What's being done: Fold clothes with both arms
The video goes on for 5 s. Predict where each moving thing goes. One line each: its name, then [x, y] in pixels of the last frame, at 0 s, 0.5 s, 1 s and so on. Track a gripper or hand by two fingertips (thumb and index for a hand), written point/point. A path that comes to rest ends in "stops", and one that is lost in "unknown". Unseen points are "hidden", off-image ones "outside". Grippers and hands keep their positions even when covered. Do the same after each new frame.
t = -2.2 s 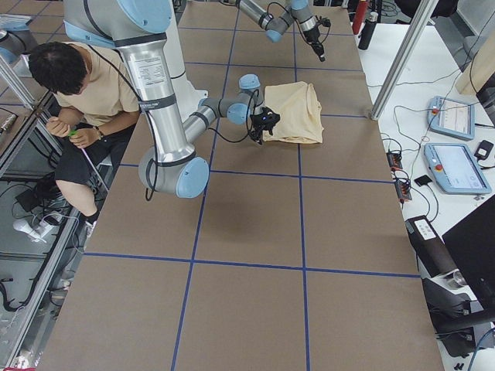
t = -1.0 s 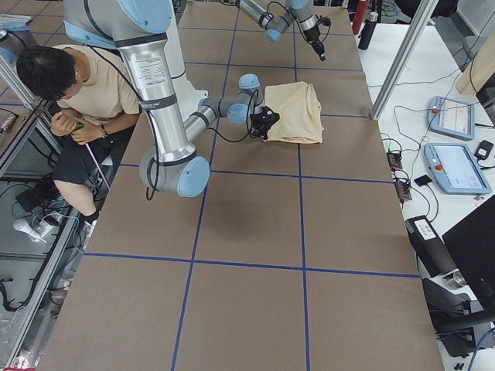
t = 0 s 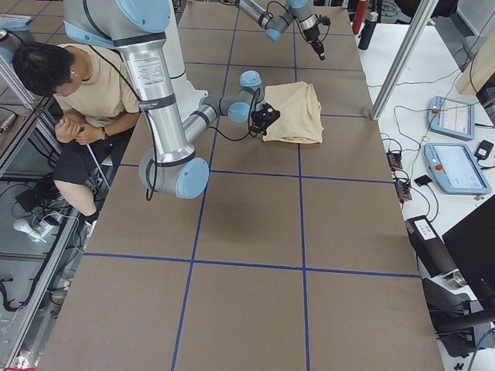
pale yellow shirt: [293, 114] [293, 114] [293, 114] [293, 114] [293, 114] [293, 114] [292, 114] [270, 121] [253, 126] [249, 127] [245, 128]
hand on the left: [80, 127]/[77, 132] [80, 126]/[77, 132] [80, 126]/[77, 132] [77, 126]/[77, 131] [73, 127]/[76, 130] [68, 128]/[76, 130] stops
robot's left gripper: [322, 60]/[323, 61] [322, 60]/[323, 61] [322, 60]/[323, 60] [322, 59]/[323, 60] [322, 59]/[323, 59] [322, 59]/[323, 59] [322, 59]/[323, 59] [318, 58]/[319, 59] [291, 62]/[293, 62] [261, 70]/[264, 69] [248, 87]/[251, 89]
robot's right gripper: [265, 135]/[265, 135] [270, 131]/[267, 133] [274, 131]/[265, 141] [270, 134]/[262, 144] [267, 135]/[260, 143] [264, 139]/[264, 139] [263, 135]/[263, 136] [232, 130]/[232, 130] [195, 125]/[194, 126] [196, 116]/[188, 126] [238, 116]/[225, 130]

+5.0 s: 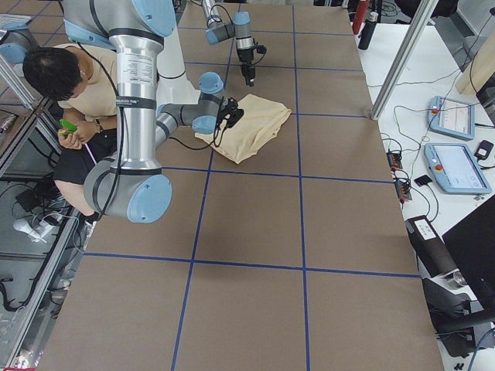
pale yellow shirt: [245, 128] [246, 128] [247, 128] [248, 128] [248, 128] [248, 128] [252, 120] [257, 111] [264, 107] [272, 105] [272, 104]
hand on the right: [73, 127]/[73, 137] [73, 127]/[72, 137] [72, 126]/[71, 137] [72, 126]/[70, 137] [72, 126]/[69, 137] [72, 126]/[69, 138] [71, 125]/[67, 136] [71, 125]/[64, 133] stops
robot's left gripper: [248, 86]/[252, 87] [250, 93]/[253, 95] [250, 95]/[253, 97] [250, 94]/[253, 96] [250, 94]/[253, 96] [251, 95]/[251, 95] [251, 90]/[251, 90] [272, 79]/[272, 79] [303, 77]/[303, 77] [309, 74]/[311, 76] [303, 67]/[305, 70]
robot's right gripper: [234, 115]/[220, 129] [257, 127]/[244, 142] [258, 130]/[246, 144] [259, 128]/[247, 143] [259, 128]/[247, 143] [260, 129]/[247, 143] [260, 129]/[248, 143] [262, 130]/[249, 144] [266, 121]/[253, 135] [263, 105]/[251, 117] [246, 100]/[232, 110]

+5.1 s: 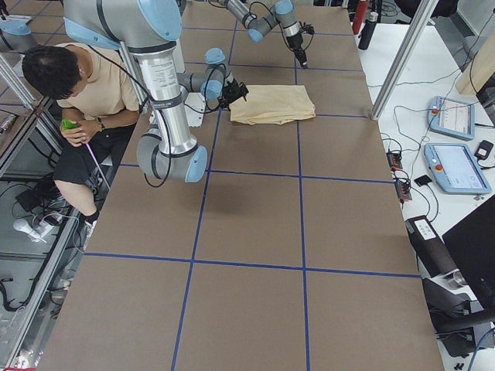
robot's left gripper: [303, 67]/[305, 69] [303, 67]/[306, 69] [303, 66]/[306, 69] [303, 67]/[306, 69] [303, 66]/[305, 68] [282, 65]/[285, 65] [254, 72]/[258, 72] [234, 82]/[239, 83] [225, 87]/[230, 88] stops
robot's right gripper: [245, 101]/[230, 110] [245, 106]/[230, 114] [242, 108]/[228, 116] [238, 113]/[233, 115] [238, 113]/[237, 113] [235, 111]/[234, 112] stops

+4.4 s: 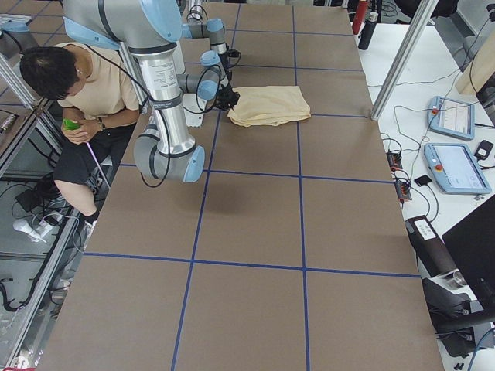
pale yellow shirt: [268, 106] [268, 106] [269, 105] [271, 104] [277, 104] [283, 104] [287, 104] stops
robot's left gripper: [223, 88]/[228, 90] [225, 90]/[228, 90] [226, 86]/[226, 86] [229, 76]/[230, 76] [259, 68]/[259, 68] [285, 70]/[285, 70] [303, 74]/[306, 74] [306, 67]/[312, 68] [304, 47]/[307, 50] [304, 13]/[301, 20] outside
robot's right gripper: [233, 112]/[232, 113] [233, 112]/[232, 112] [233, 110]/[232, 110] [243, 100]/[242, 101] [269, 96]/[268, 97] [288, 100]/[287, 100] [320, 104]/[315, 109] [338, 103]/[327, 115] [348, 128]/[339, 144] [356, 174]/[351, 195] [324, 228]/[325, 256]

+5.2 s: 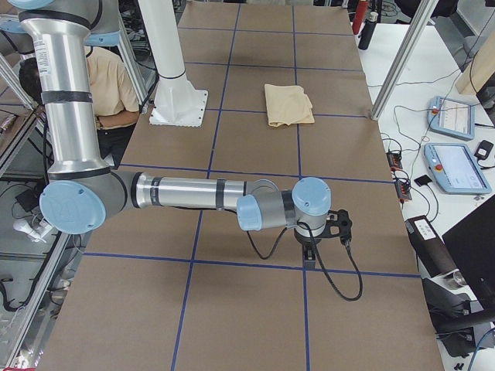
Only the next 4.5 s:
robot's right gripper: [305, 234]/[307, 262] [284, 218]/[286, 244] [280, 218]/[282, 243] [280, 214]/[283, 239] [278, 212]/[281, 237] [273, 215]/[276, 240] [272, 214]/[275, 238] [266, 224]/[268, 248] [266, 226]/[268, 252] [262, 230]/[264, 256]

